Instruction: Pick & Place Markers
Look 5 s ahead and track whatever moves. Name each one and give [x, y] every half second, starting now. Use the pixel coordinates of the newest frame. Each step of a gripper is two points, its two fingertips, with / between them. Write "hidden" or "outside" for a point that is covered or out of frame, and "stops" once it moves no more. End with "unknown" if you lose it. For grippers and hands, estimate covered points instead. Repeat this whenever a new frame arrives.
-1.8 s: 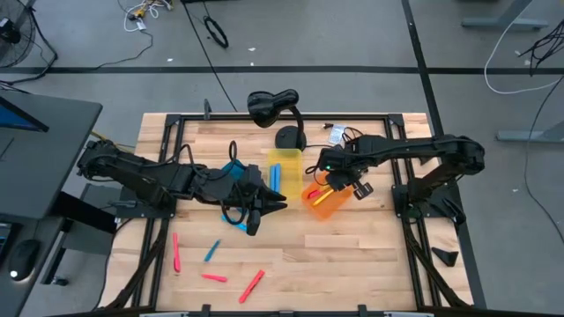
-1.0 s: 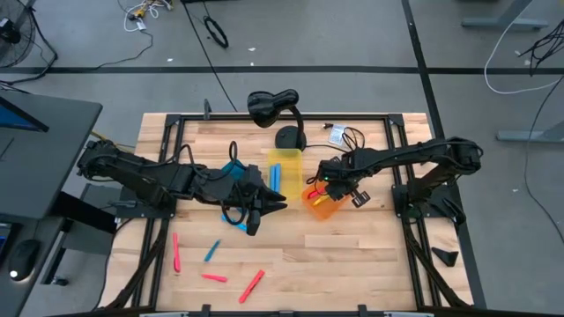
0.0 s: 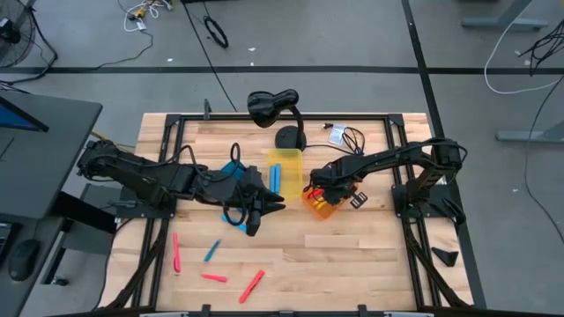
robot's left gripper: [285, 198]/[286, 205] [285, 198]/[286, 205] [285, 198]/[286, 205] [285, 198]/[286, 205] [285, 200]/[286, 207] [273, 220]/[272, 227] [244, 228]/[241, 234] [224, 230]/[218, 234] [206, 223]/[200, 226] [193, 230]/[185, 232] [190, 241]/[177, 243]
robot's right gripper: [343, 191]/[340, 188] [343, 191]/[339, 187] [325, 191]/[324, 187] [308, 180]/[308, 175] [301, 191]/[299, 185] stops

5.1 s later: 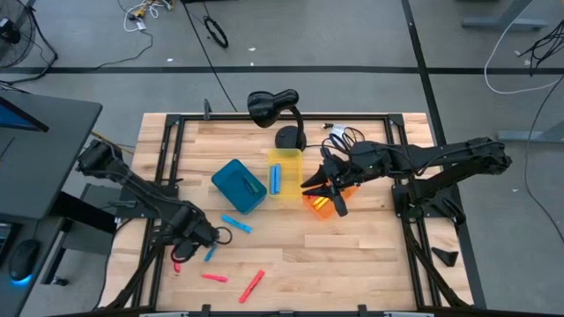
pink marker: [176, 253] [176, 253] [176, 253] [177, 255] [180, 254] [195, 252] [227, 246] [261, 222] [279, 190] [289, 175] [294, 173]
robot's left gripper: [186, 242]/[173, 244] [183, 248]/[170, 249] [184, 253]/[172, 253] [188, 258]/[180, 258] [186, 257]/[184, 257] [200, 256]/[198, 256] [234, 247]/[233, 249] [270, 218]/[270, 220] [281, 183]/[282, 185] [290, 170]/[291, 172] [298, 162]/[299, 165]
robot's right gripper: [302, 192]/[301, 187] [303, 193]/[302, 188] [304, 194]/[303, 189] [304, 194]/[304, 189] [303, 193]/[303, 189] [303, 193]/[303, 189] [304, 194]/[303, 188] [302, 187]/[302, 181] [301, 188]/[300, 176] [297, 182]/[296, 169] [294, 184]/[293, 172]

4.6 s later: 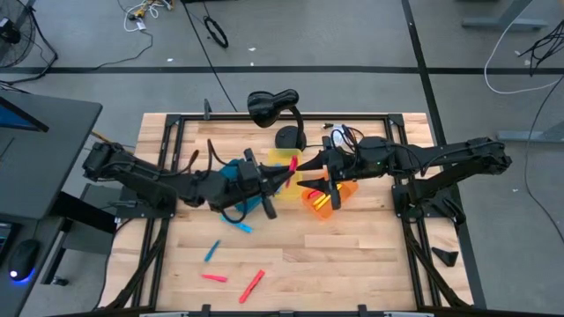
pink marker: [291, 172] [294, 173] [298, 174] [307, 176] [325, 181] [343, 185] [344, 186] [340, 186] [334, 195] [333, 201] [334, 203]
robot's left gripper: [292, 167]/[293, 169] [298, 162]/[299, 164] [299, 166]/[300, 168] [301, 171]/[303, 178] [300, 178]/[303, 187] [301, 192]/[302, 201] [300, 193]/[302, 201] [300, 192]/[302, 200] [300, 196]/[302, 205] [300, 198]/[301, 207] [299, 202]/[300, 211]
robot's right gripper: [297, 182]/[296, 169] [292, 185]/[291, 174] [287, 188]/[287, 181] [291, 193]/[291, 192] [317, 195]/[317, 195] [338, 194]/[338, 194] [355, 178]/[355, 178] [349, 180]/[348, 180] [340, 188]/[340, 187] [336, 192]/[335, 191] [341, 194]/[337, 189]

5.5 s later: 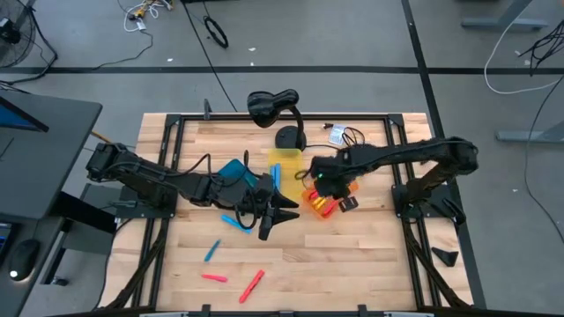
robot's left gripper: [299, 205]/[299, 214] [296, 211]/[296, 221] [294, 218]/[293, 228] [294, 219]/[293, 229] [268, 237]/[271, 244] [233, 244]/[239, 250] [223, 247]/[231, 252] [219, 251]/[226, 255] [223, 255]/[230, 258] [211, 246]/[219, 250] [209, 246]/[217, 251]
robot's right gripper: [331, 195]/[329, 191] [320, 199]/[318, 192] [321, 218]/[315, 208] [320, 221]/[314, 211] [321, 221]/[315, 212] [321, 222]/[315, 212] [336, 214]/[330, 205] [354, 210]/[348, 202] [362, 208]/[356, 200] [367, 207]/[361, 200] [366, 207]/[361, 200]

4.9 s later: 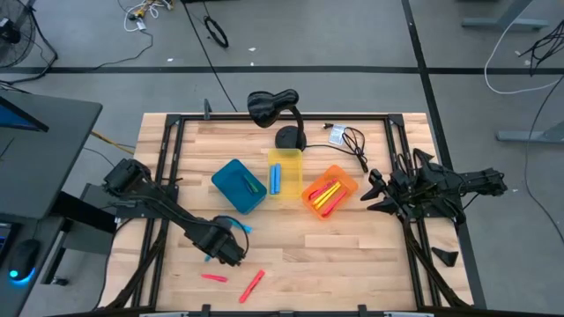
teal blue marker: [212, 250] [212, 248] [214, 249] [217, 248] [227, 241] [235, 236] hidden hidden hidden hidden hidden
robot's left gripper: [210, 244]/[217, 248] [208, 248]/[215, 253] [213, 251]/[214, 252] [218, 252]/[220, 252] [234, 240]/[236, 239] [237, 236]/[239, 236] [246, 223]/[248, 222] [247, 199]/[249, 198] [241, 179]/[243, 178] [238, 178]/[239, 176] [240, 182]/[242, 181]
robot's right gripper: [367, 208]/[361, 200] [366, 207]/[361, 200] [366, 207]/[361, 200] [366, 207]/[361, 200] [367, 208]/[361, 201] [358, 197]/[355, 189] [354, 191]/[352, 183] stops

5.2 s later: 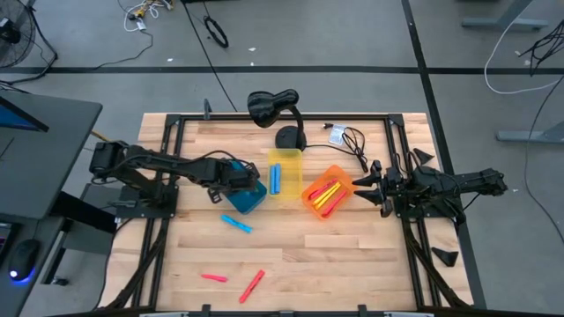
robot's left gripper: [242, 185]/[244, 184] [241, 187]/[245, 185] [242, 188]/[249, 184] [244, 185]/[251, 183] [253, 199]/[260, 199] [254, 200]/[261, 202] [250, 217]/[256, 220] [229, 249]/[228, 256] [209, 253]/[206, 262] [204, 262]/[201, 270] [212, 272]/[209, 279]
robot's right gripper: [354, 192]/[352, 184] [354, 192]/[352, 184] [354, 192]/[352, 184] [355, 174]/[354, 169] stops

